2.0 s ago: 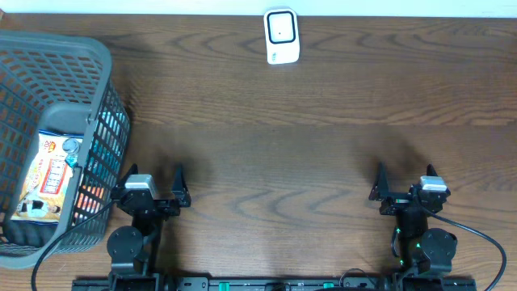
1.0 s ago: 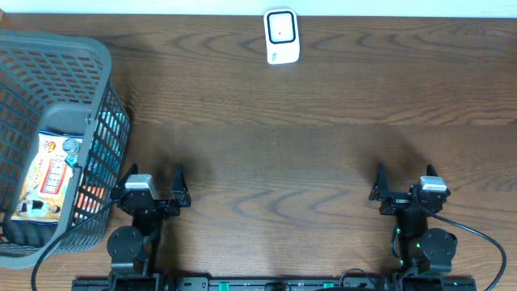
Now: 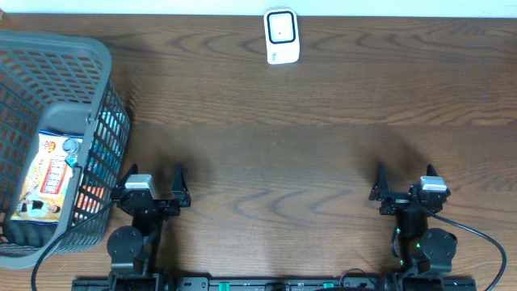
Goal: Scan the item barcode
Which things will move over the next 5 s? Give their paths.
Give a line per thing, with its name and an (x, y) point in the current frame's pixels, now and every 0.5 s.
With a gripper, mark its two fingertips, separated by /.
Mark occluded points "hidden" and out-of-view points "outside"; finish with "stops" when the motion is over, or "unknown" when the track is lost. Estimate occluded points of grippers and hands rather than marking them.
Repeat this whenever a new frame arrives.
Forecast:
robot's left gripper: (138, 165)/(180, 165) (138, 165)/(180, 165) (147, 168)/(188, 171) (141, 154)/(186, 160) (143, 142)/(188, 146) (141, 133)/(186, 134) (94, 114)/(149, 105) (14, 136)/(64, 97) (3, 150)/(38, 103) (33, 166)/(56, 123) (59, 184)/(63, 141)

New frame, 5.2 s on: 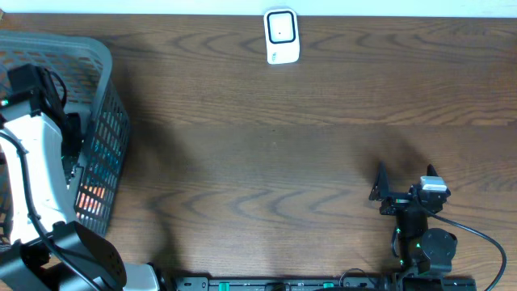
blue mouthwash bottle: (87, 151) (89, 151) (90, 150) (90, 150) (90, 148) (90, 147) (90, 147) (90, 147) (90, 147) (90, 147) (99, 129)
robot's left gripper: (71, 181)/(70, 140) (83, 179)/(81, 140) (87, 168)/(85, 141) (82, 166)/(85, 138) (59, 160)/(63, 128) (69, 161)/(74, 132) (74, 164)/(81, 136) (73, 169)/(84, 130) (70, 160)/(78, 128) (73, 154)/(76, 143) (46, 134)/(48, 121)

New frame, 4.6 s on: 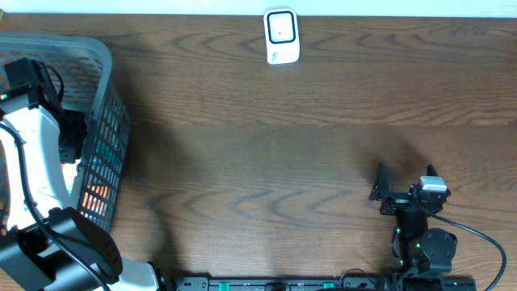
blue mouthwash bottle: (90, 147) (101, 125) (111, 102) (121, 80) (198, 112) (264, 138) (284, 142) (284, 143) (284, 143) (288, 141) (294, 141)
robot's left gripper: (72, 153)/(75, 142) (38, 131)/(41, 117) (13, 114)/(14, 98) (86, 88)/(88, 74) (192, 98)/(200, 88) (247, 124)/(258, 119) (271, 125)/(281, 121) (262, 129)/(290, 119) (259, 133)/(287, 124) (254, 143)/(281, 135) (258, 149)/(284, 136)

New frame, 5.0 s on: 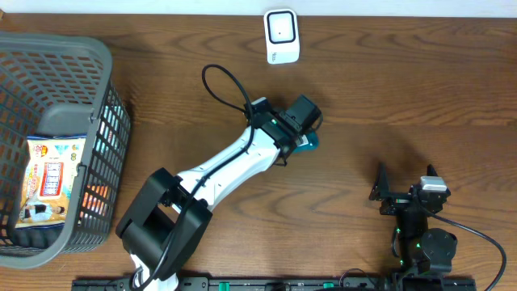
blue mouthwash bottle: (294, 141) (290, 177) (289, 196) stops
robot's left gripper: (258, 149)/(284, 136) (246, 176)/(276, 160) (251, 168)/(284, 146) (180, 107)/(225, 87) (24, 86)/(71, 43) outside/(9, 115) (36, 192)/(22, 153) (67, 185)/(35, 163) (73, 184)/(43, 166) (63, 186)/(52, 178) (55, 171)/(54, 169)

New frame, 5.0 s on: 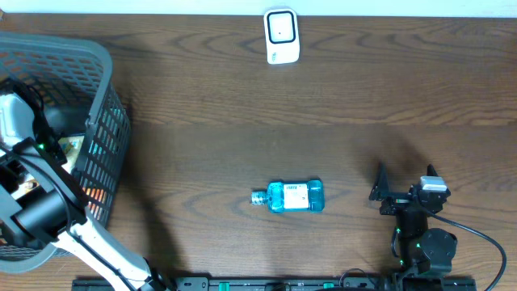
yellow and white snack bag: (48, 172) (110, 139) (172, 106) (225, 85) (242, 109) (247, 122) (251, 132) stops
robot's left gripper: (55, 171)/(54, 169) (21, 120)/(20, 118) (85, 77)/(85, 74) (222, 87)/(225, 87) (233, 113)/(235, 112) (240, 122)/(242, 121) (241, 137)/(262, 123) (257, 109)/(259, 108) (240, 118)/(242, 118) (237, 151)/(238, 151) (239, 101)/(241, 100)

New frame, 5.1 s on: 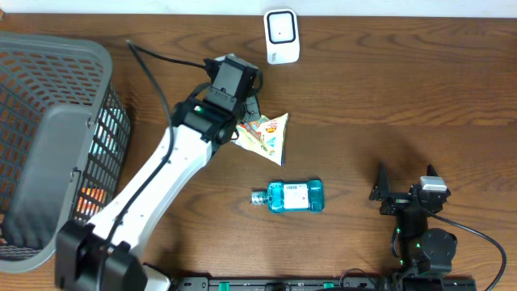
robot's left gripper: (240, 101)/(241, 101) (243, 132)/(244, 131) (243, 130)/(244, 129) (219, 127)/(221, 127) (241, 141)/(242, 141) (236, 120)/(238, 120) (253, 150)/(254, 150) (235, 129)/(270, 124) (176, 102)/(223, 99) (151, 84)/(204, 80) (114, 50)/(173, 39)

